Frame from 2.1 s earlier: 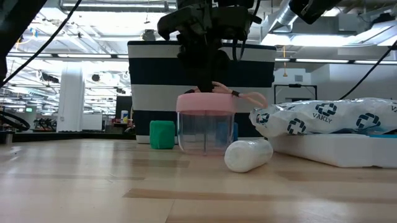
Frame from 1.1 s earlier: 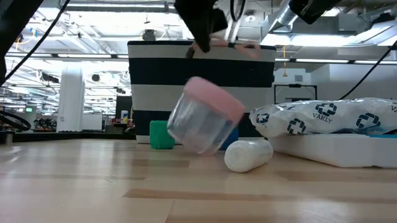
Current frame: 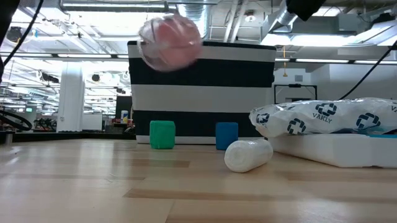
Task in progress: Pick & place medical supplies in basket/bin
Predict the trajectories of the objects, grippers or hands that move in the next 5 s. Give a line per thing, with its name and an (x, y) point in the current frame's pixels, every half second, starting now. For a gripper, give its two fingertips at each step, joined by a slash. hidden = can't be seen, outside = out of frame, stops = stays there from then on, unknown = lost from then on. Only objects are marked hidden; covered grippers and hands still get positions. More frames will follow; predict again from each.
clear container with pink lid: (170, 43) (180, 1) (160, 4) (162, 23) hidden hidden hidden hidden hidden hidden hidden
robot's left gripper: outside outside outside outside (194, 20)/(194, 20) (198, 55)/(198, 55) (205, 63)/(205, 63) (213, 59)/(213, 59) (212, 65)/(214, 61) (205, 60)/(207, 54) (192, 11)/outside
robot's right gripper: (289, 11)/(289, 11) outside outside (236, 2)/(236, 2) (232, 34)/(232, 34) (222, 62)/(222, 62) stops

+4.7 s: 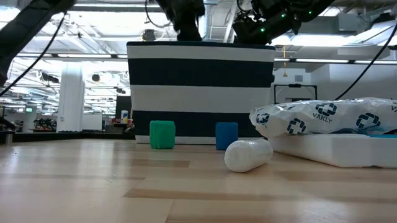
robot's left gripper: (201, 47)/(201, 40) outside outside outside outside outside outside (191, 3)/outside stops
robot's right gripper: (222, 60)/(222, 60) (222, 57)/(222, 57) (233, 13)/(233, 13) outside outside (369, 47)/(369, 47) (394, 65)/(394, 65) (389, 63)/(390, 70) (385, 70)/(395, 98) (380, 94)/outside (373, 94)/(392, 123)

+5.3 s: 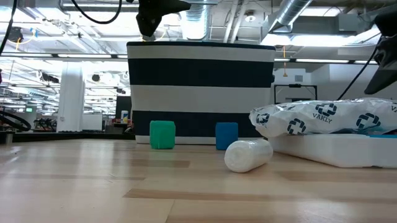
white Vakly-printed plastic packet: (330, 117) (328, 117) (325, 117) (323, 118) (321, 118) (324, 120) (326, 114) (323, 115) (317, 67) hidden hidden
white and blue gauze pack: (342, 149) (342, 149) (342, 149) (342, 149) (342, 149) (348, 150) (356, 150) stops
robot's left gripper: (191, 5)/outside (191, 6)/outside (186, 37)/(188, 14) (224, 89)/(227, 68) (211, 111)/(211, 106) (245, 134)/(246, 133) (262, 138)/(263, 137) (262, 138)/(263, 137) (249, 101)/(250, 98) (209, 23)/(208, 17) outside
robot's right gripper: (366, 95)/(383, 123) (353, 103)/(372, 130) (350, 103)/(369, 130) (350, 101)/(369, 129) (350, 100)/(368, 127) (349, 99)/(368, 127) (338, 90)/(353, 119) (332, 98)/(342, 115) (328, 48)/(333, 69) outside outside

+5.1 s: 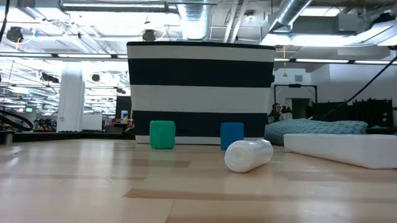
robot's left gripper: outside outside outside outside outside outside outside (167, 4)/outside outside outside outside
robot's right gripper: outside outside (190, 43)/(194, 53) (192, 83)/(196, 90) (213, 99)/(217, 104) (207, 98)/(218, 106) (211, 65)/(219, 75) (243, 20)/(250, 31) outside/(280, 15) (313, 12)/(341, 24) (283, 25)/(325, 51)

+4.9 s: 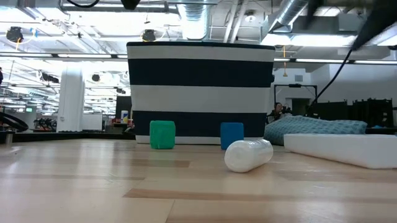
robot's left gripper: outside outside outside outside outside (282, 43)/(283, 41) (269, 76)/(269, 76) (291, 114)/(291, 114) (293, 127)/(293, 127) (286, 130)/(286, 130) (290, 157)/(290, 157)
robot's right gripper: (303, 31)/(347, 52) outside/(270, 6) outside/(313, 10) outside/(336, 19) (363, 47)/(360, 73) (358, 53)/(360, 80) (364, 67)/(377, 92) (362, 76)/(378, 100) (369, 92)/(388, 113) (366, 102)/(387, 123) (365, 115)/(386, 136)

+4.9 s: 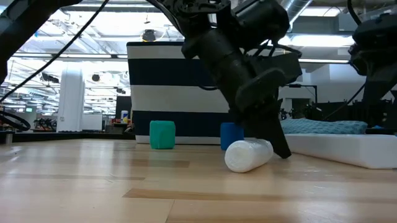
white and blue gauze pack: (356, 150) (356, 150) (356, 150) (354, 150) (352, 150) (359, 141) (363, 133) (361, 125) (356, 93) (342, 51) (332, 28)
robot's left gripper: (287, 158)/(287, 158) (294, 155)/(294, 155) (298, 152)/(298, 152) (311, 160)/(311, 160) (312, 158)/(312, 158) (315, 157)/(315, 157) (314, 158)/(314, 158) (313, 159)/(313, 159) (298, 131)/(298, 131) (264, 52)/(264, 52) outside
robot's right gripper: (365, 108)/(385, 129) (365, 130)/(385, 154) (364, 134)/(384, 159) (363, 133)/(381, 158) (338, 126)/(355, 152) (328, 129)/(343, 160) (331, 131)/(342, 158) (333, 131)/(339, 148) (331, 89)/(336, 109) (315, 58)/(317, 77) (274, 11)/(275, 30)

